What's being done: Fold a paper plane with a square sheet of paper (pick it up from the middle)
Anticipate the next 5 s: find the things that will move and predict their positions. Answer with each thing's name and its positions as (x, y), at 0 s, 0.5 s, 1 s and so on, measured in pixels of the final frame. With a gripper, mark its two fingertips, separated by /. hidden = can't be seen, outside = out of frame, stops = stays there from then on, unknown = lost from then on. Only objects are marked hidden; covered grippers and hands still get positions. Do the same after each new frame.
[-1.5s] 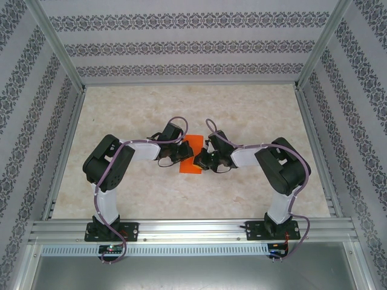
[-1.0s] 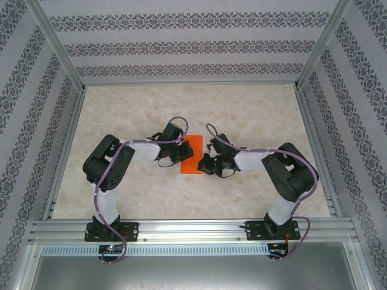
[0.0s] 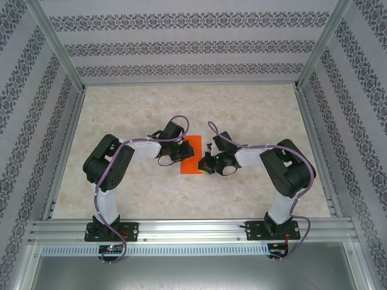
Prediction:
robot's left gripper: (191, 156)/(193, 155) (197, 160)/(197, 160) (196, 162)/(196, 162) (195, 164)/(195, 164) (194, 163)/(194, 163) (193, 162)/(193, 162) (190, 159)/(191, 159) (184, 155)/(186, 154) (176, 151)/(178, 150) (174, 146)/(177, 144) (181, 156)/(183, 155)
robot's right gripper: (197, 170)/(197, 170) (197, 170)/(197, 170) (197, 170)/(197, 170) (197, 170)/(197, 170) (198, 169)/(198, 169) (198, 169)/(198, 169) (198, 168)/(198, 168) (198, 168)/(198, 168) (198, 169)/(198, 169) (195, 154)/(200, 157) (194, 153)/(200, 156)

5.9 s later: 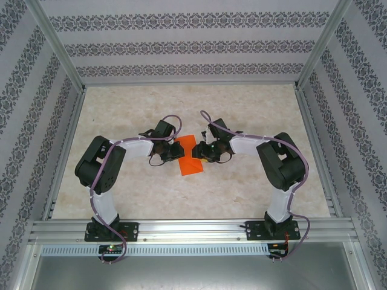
orange paper sheet: (189, 155) (188, 155) (188, 155) (200, 149) (212, 143) hidden (213, 163) stops
robot's left gripper: (181, 157)/(183, 156) (179, 156)/(182, 155) (180, 156)/(182, 155) (178, 154)/(182, 153) (172, 144)/(178, 142) (161, 139)/(168, 136) (144, 146)/(152, 142) (141, 146)/(149, 141) (188, 149)/(195, 148) (204, 161)/(208, 160) (201, 160)/(205, 160)
robot's right gripper: (192, 157)/(198, 159) (194, 155)/(200, 157) (191, 159)/(196, 161) (192, 157)/(194, 158) (199, 153)/(199, 153) (233, 147)/(234, 147) (215, 161)/(217, 161) (182, 161)/(193, 158) (229, 151)/(247, 160) (223, 164)/(231, 170) (217, 167)/(226, 172)

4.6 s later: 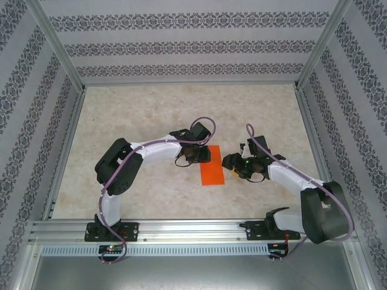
orange paper sheet: (211, 165) (211, 165) (211, 165) (211, 165) (209, 164) (207, 164) (204, 163) stops
robot's left gripper: (203, 160)/(207, 160) (200, 160)/(205, 160) (199, 161)/(203, 161) (200, 161)/(203, 161) (199, 161)/(203, 161) (197, 162)/(203, 162) (201, 163)/(211, 167) (204, 176)/(212, 185) (205, 172)/(207, 175) (207, 175)/(207, 175) (207, 175)/(207, 175)
robot's right gripper: (222, 165)/(229, 171) (217, 167)/(226, 173) (216, 169)/(224, 175) (214, 169)/(222, 174) (214, 166)/(221, 171) (215, 163)/(216, 164) (210, 160)/(210, 160) (209, 160)/(209, 160) (209, 160)/(210, 162) (220, 152)/(223, 155) (206, 148)/(207, 149)

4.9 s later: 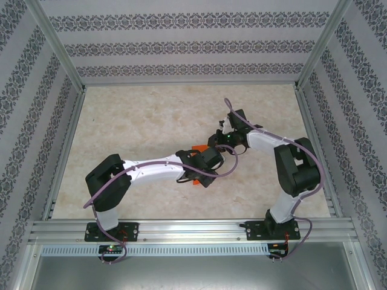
robot's left gripper: (208, 175)/(208, 175) (206, 173)/(206, 173) (200, 168)/(200, 168) (198, 168)/(198, 168) stops
robot's right gripper: (207, 146)/(209, 147) (207, 155)/(209, 155) (208, 155)/(210, 156) (208, 155)/(210, 156) (208, 155)/(210, 156) (208, 155)/(210, 156) (208, 155)/(210, 156) (217, 146)/(218, 147) (208, 161)/(208, 161) (206, 163)/(207, 163) (208, 167)/(208, 167)

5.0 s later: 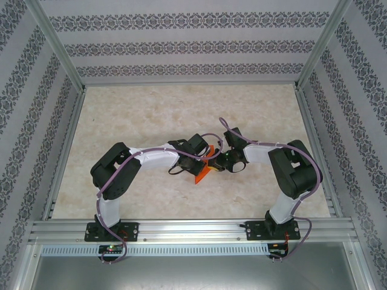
robot's right gripper: (208, 167)/(208, 167) (211, 160)/(211, 161) (212, 163)/(213, 164) (214, 172)/(214, 172) (206, 167)/(206, 167) (206, 168)/(206, 168) (203, 172)/(203, 172) (201, 174)/(201, 174) (201, 174)/(201, 174) (198, 177)/(198, 177) (196, 177)/(197, 177)

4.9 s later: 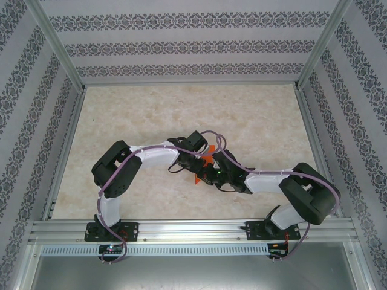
robot's left gripper: (197, 169)/(197, 169) (197, 169)/(198, 169) (198, 169)/(198, 169) (198, 169)/(198, 169) (198, 169)/(198, 169) (197, 167)/(201, 169) (194, 157)/(200, 159) (202, 167)/(203, 168) (204, 171)/(204, 171) (204, 177)/(204, 177) (204, 177)/(204, 177)
robot's right gripper: (197, 176)/(197, 177) (196, 179)/(196, 180) (195, 181)/(196, 181) (195, 182)/(196, 183) (196, 183)/(196, 183) (209, 169)/(209, 170) (209, 165)/(210, 165) (203, 167)/(203, 167) stops

